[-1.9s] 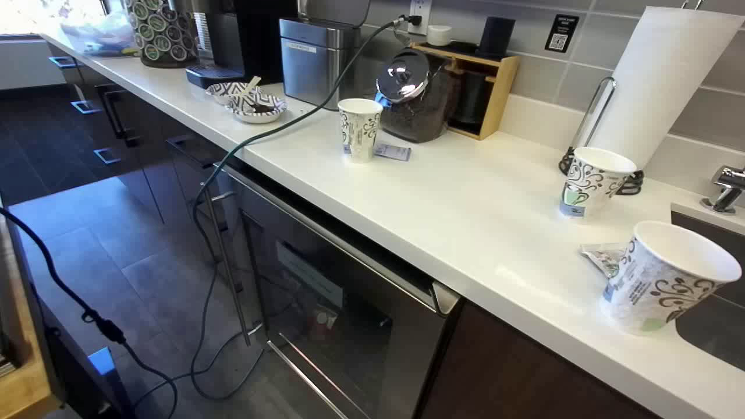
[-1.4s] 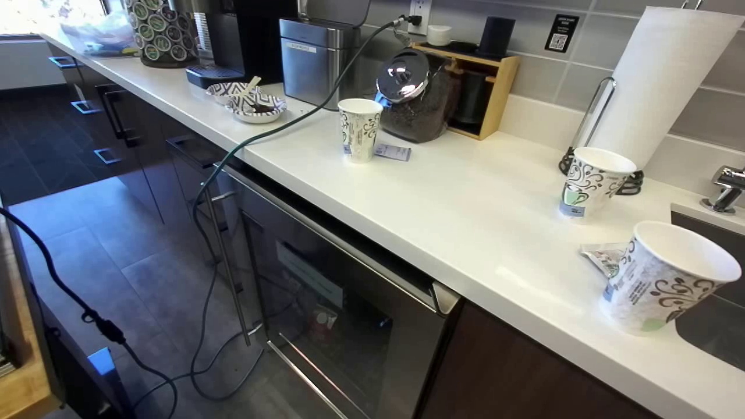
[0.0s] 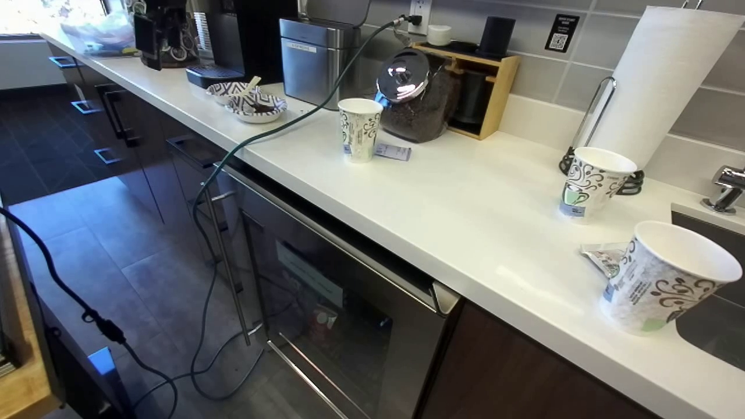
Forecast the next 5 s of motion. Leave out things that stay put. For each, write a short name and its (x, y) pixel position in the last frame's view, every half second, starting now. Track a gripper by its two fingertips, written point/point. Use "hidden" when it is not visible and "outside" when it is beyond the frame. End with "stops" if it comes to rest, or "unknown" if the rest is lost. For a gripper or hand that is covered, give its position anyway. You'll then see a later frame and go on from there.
patterned paper bowl with coffee grounds: (258, 108) (258, 108) (258, 108) (258, 108) (258, 108) (258, 108) (259, 107) (263, 104) (268, 99) (257, 70) (255, 22)
gripper: (156, 69)/(174, 50) (198, 87)/(216, 59) (212, 111)/(233, 83) (234, 97)/(251, 65) (249, 113)/(258, 80) (254, 124)/(259, 90) (254, 121)/(257, 104) (257, 116)/(257, 114) (260, 114)/(260, 113) (247, 83)/(247, 82) (244, 31)/(244, 29)

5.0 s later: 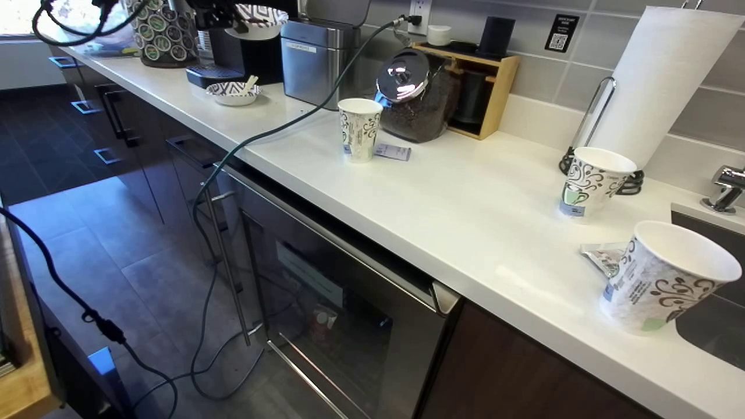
gripper: (244, 31)/(244, 29) outside outside outside outside outside outside outside outside outside outside

